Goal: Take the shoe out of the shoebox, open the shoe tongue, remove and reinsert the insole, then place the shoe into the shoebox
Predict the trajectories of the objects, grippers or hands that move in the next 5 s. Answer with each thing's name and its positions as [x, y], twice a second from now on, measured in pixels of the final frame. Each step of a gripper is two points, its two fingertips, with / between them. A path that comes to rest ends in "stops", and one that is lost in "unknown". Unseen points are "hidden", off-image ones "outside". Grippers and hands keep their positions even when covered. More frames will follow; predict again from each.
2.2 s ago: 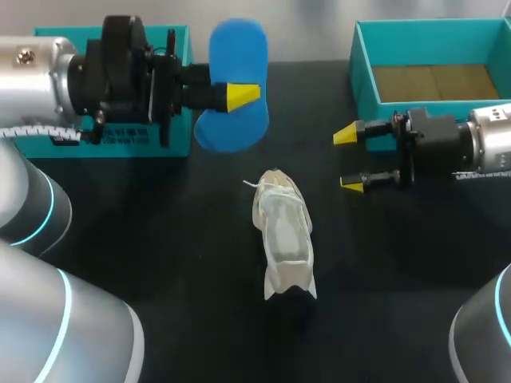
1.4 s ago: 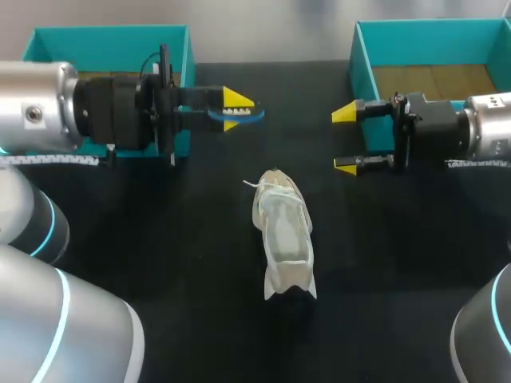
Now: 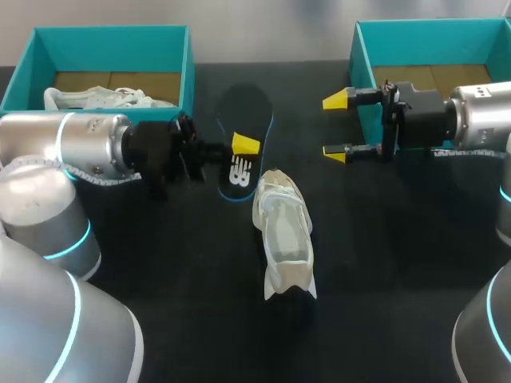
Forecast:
black and blue insole: [244, 142] [251, 136] [255, 145] [260, 153] [265, 153] [268, 154] [271, 154] stops
robot's left gripper: [258, 155]/[258, 158] [262, 146]/[263, 149] [269, 164]/[269, 166] [275, 170]/[275, 171] [283, 167]/[284, 169] [288, 167]/[289, 168] [290, 164]/[290, 166] [291, 169]/[291, 171] stops
robot's right gripper: [322, 113]/[323, 154] [322, 113]/[323, 154] [321, 114]/[322, 154] [305, 114]/[310, 151] [294, 119]/[299, 156] [274, 127]/[280, 163] [271, 143]/[273, 157] [268, 147]/[269, 155] [269, 144]/[270, 150] [270, 146]/[270, 148] [271, 143]/[271, 145]

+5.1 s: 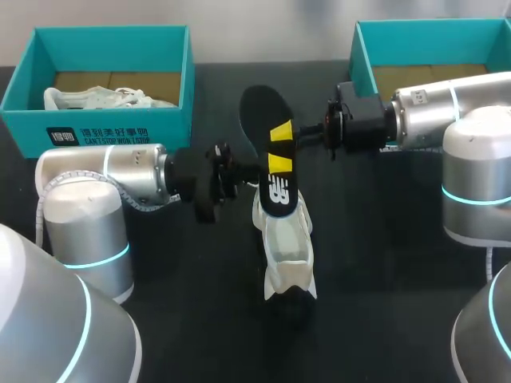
black and blue insole: [271, 150] [275, 157] [276, 162] stops
robot's left gripper: [291, 172]/[291, 174] [270, 156]/[272, 177] [238, 135]/[230, 171] [234, 115]/[224, 153] [243, 75]/[216, 111] [270, 46]/[233, 82] [317, 29]/[266, 54] [328, 41]/[273, 48] [323, 45]/[270, 46] [288, 56]/[235, 66] [270, 58]/[220, 79]
robot's right gripper: [271, 143]/[271, 145] [273, 146]/[274, 148] [275, 155]/[275, 157] stops

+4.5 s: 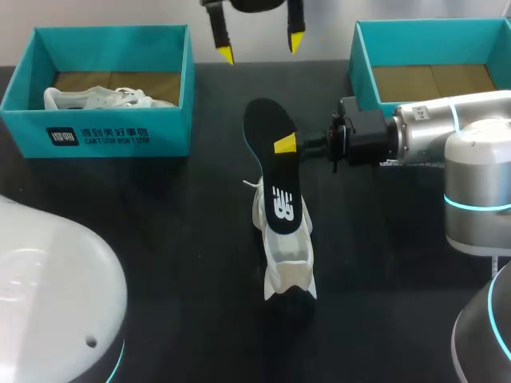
robot's left gripper: [288, 56]/[235, 66] [270, 58]/[220, 79] [257, 61]/[217, 92] [224, 84]/[196, 121] [217, 99]/[203, 138] [211, 111]/[214, 149] [231, 123]/[236, 158] [252, 123]/[252, 157] [269, 132]/[268, 149] [277, 134]/[276, 143] [280, 138]/[280, 140]

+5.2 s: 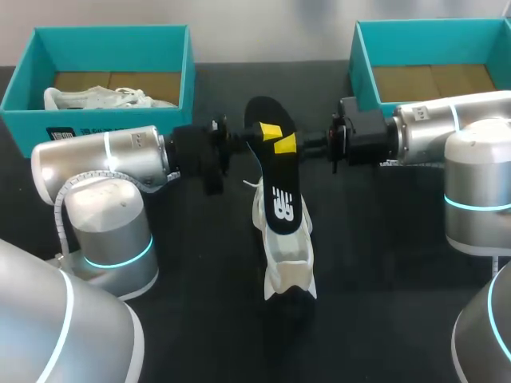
black and blue insole: [276, 163] [272, 167] [251, 179] [237, 192] [235, 207] [232, 222] [223, 238] [229, 254] [232, 270] [236, 273] [253, 276]
robot's left gripper: [280, 138]/[280, 140] [277, 139]/[277, 141] [264, 157]/[264, 160] [251, 158]/[251, 160] [254, 180]/[254, 183] [255, 192]/[255, 196] [251, 212]/[251, 216] [258, 220]/[258, 224] [267, 249]/[267, 253] [270, 254]/[270, 258] [290, 261]/[290, 265]
robot's right gripper: [275, 155]/[275, 157] [279, 151]/[282, 166] [310, 151]/[316, 167] [313, 152]/[320, 167] [345, 200]/[350, 192] [348, 204]/[350, 189] [360, 247]/[359, 218] [362, 255]/[359, 222] [348, 267]/[344, 232] [342, 266]/[337, 230] [329, 272]/[322, 232]

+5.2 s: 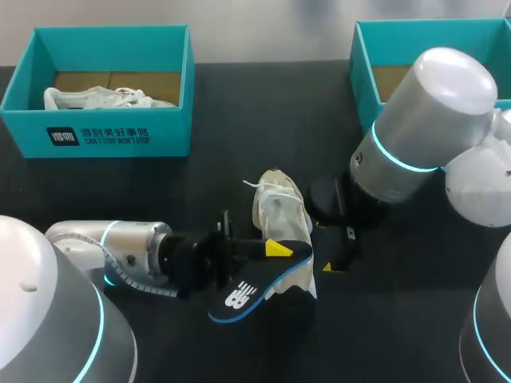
black and blue insole: [259, 278] [266, 285] [266, 279] [265, 274] [266, 265] [269, 264] [270, 263] [271, 262] [273, 260] [277, 258] [280, 257]
robot's left gripper: [290, 261]/[291, 264] [294, 267]/[295, 271] [294, 261]/[294, 265] [292, 259]/[293, 263] [292, 255]/[293, 259] [294, 256]/[294, 260] [294, 256]/[294, 259] [293, 254]/[294, 258] [294, 253]/[294, 257] [298, 253]/[298, 257] [299, 252]/[299, 255]
robot's right gripper: [328, 273]/[322, 232] [322, 270]/[318, 233] [317, 275]/[315, 238] [323, 284]/[320, 246] [322, 290]/[319, 251] [322, 290]/[319, 252] [322, 290]/[319, 252] [322, 283]/[320, 245] [323, 279]/[321, 241] stops

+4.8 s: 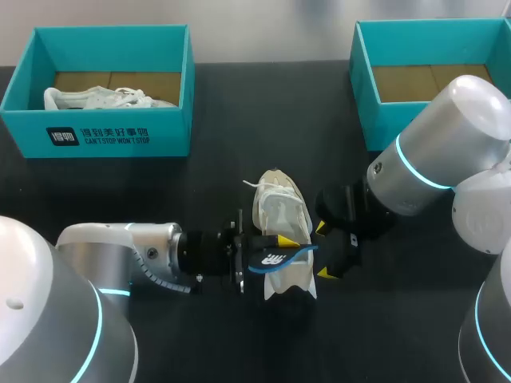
black and blue insole: [280, 257] [280, 256] [282, 256] [287, 255] [289, 256] [290, 257] [291, 255] [290, 249] [288, 252] stops
robot's left gripper: [299, 252]/[299, 256] [296, 251]/[296, 254] [293, 250]/[294, 253] [292, 250]/[293, 253] [293, 250]/[293, 253] [293, 246]/[294, 256] [297, 241]/[298, 255] [303, 237]/[303, 251] [301, 248]/[301, 252] stops

